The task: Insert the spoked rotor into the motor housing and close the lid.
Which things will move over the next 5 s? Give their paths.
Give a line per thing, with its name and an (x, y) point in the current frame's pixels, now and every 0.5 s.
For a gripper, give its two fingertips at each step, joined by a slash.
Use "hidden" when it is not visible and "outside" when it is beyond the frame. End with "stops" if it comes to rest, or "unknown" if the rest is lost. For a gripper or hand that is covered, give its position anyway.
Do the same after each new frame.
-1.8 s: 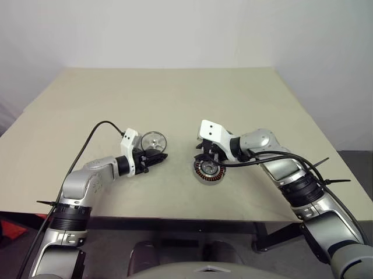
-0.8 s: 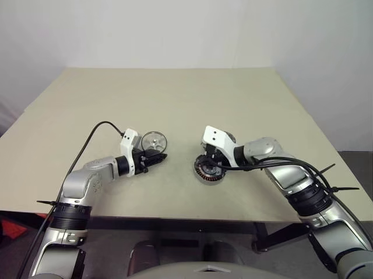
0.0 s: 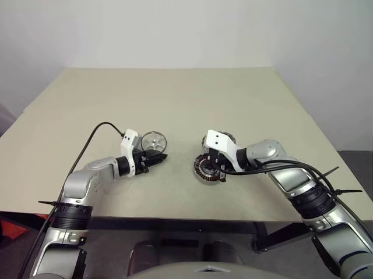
right gripper: (203, 165)/(204, 163) (200, 165)/(201, 162) (196, 160)/(197, 158) (187, 150)/(189, 148) (175, 146)/(176, 144) (195, 129)/(196, 127) (233, 107)/(235, 105) (226, 120)/(228, 118) (216, 152)/(217, 150) (214, 163)/(216, 160) (204, 159)/(206, 157)

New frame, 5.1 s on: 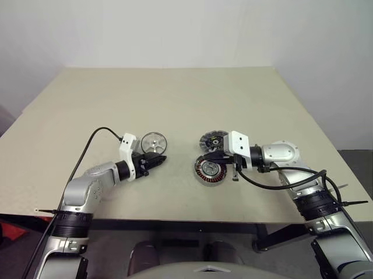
left gripper: (167, 157)/(161, 154) (169, 158)/(164, 155) (178, 153)/(173, 150) (189, 153)/(184, 150) (195, 158)/(191, 154) (198, 163)/(194, 159) (201, 166)/(197, 162) (202, 166)/(198, 162) (200, 163)/(197, 158) (202, 161)/(198, 157) (202, 165)/(199, 161)
right gripper: (202, 158)/(203, 156) (202, 158)/(203, 156) (206, 160)/(208, 157) (212, 158)/(214, 156) (222, 152)/(224, 150) (228, 149)/(229, 146) (228, 148)/(230, 146) (227, 146)/(229, 144) (230, 145)/(232, 143) (240, 146)/(242, 144) (241, 144)/(243, 142)

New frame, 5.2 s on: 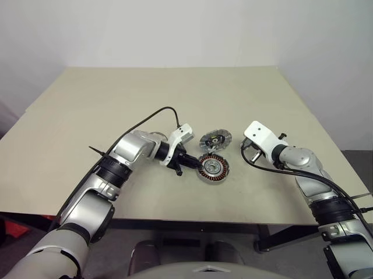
left gripper: (203, 167)/(199, 163) (200, 167)/(198, 163) (207, 169)/(205, 165) (206, 166)/(204, 161) (203, 164)/(200, 160) (199, 165)/(196, 161) (202, 168)/(200, 163) (200, 168)/(198, 164) (202, 169)/(199, 164) (206, 169)/(204, 164) (211, 167)/(209, 163)

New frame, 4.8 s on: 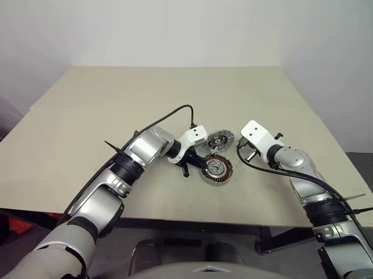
left gripper: (207, 167)/(206, 163) (216, 167)/(213, 162) (206, 144)/(203, 140) (202, 153)/(199, 150) (202, 157)/(200, 153) (204, 159)/(203, 153) (205, 160)/(206, 152) (205, 163)/(206, 154) (204, 165)/(205, 156) (204, 165)/(206, 156) (202, 163)/(204, 155)

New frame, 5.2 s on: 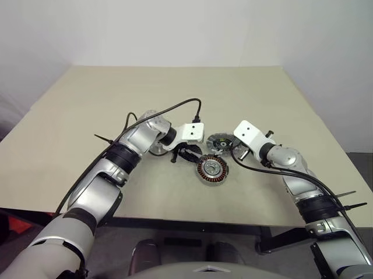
left gripper: (200, 162)/(202, 154) (198, 164)/(200, 156) (203, 164)/(205, 156) (201, 164)/(203, 156) (203, 164)/(206, 157) (205, 162)/(205, 159) (209, 160)/(209, 158) (214, 158)/(214, 156) (212, 168)/(212, 165) stops

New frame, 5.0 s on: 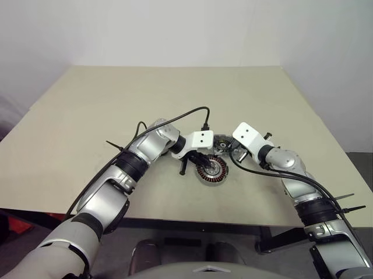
left gripper: (212, 168)/(212, 165) (212, 163)/(213, 158) (213, 158)/(214, 151) (212, 152)/(208, 143) (197, 150)/(192, 142) (195, 151)/(189, 144) (188, 149)/(182, 142) (189, 146)/(183, 140) stops
right gripper: (230, 145)/(232, 142) (230, 146)/(231, 144) (229, 148)/(231, 146) (247, 153)/(248, 151) (266, 181)/(268, 178) (241, 164)/(243, 162) (227, 167)/(229, 165) (221, 162)/(223, 159) (204, 167)/(206, 164) stops

